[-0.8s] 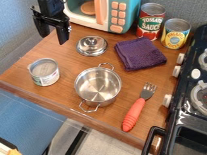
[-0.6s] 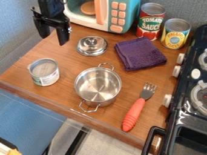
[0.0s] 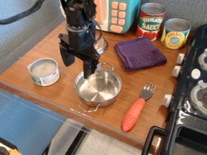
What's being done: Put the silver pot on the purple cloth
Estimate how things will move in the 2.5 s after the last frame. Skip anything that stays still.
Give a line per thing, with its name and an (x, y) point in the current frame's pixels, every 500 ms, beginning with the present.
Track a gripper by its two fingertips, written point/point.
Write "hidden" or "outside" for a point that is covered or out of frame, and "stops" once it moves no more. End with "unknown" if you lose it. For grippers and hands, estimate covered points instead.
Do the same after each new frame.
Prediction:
silver pot: (98, 87) (97, 88) (93, 92) (94, 90) (116, 66) (137, 41)
black robot gripper: (68, 66)/(87, 78) (64, 73)/(82, 85) (66, 85)/(77, 93) (72, 90)/(77, 95) (94, 66)/(99, 70) (116, 43)/(120, 44)

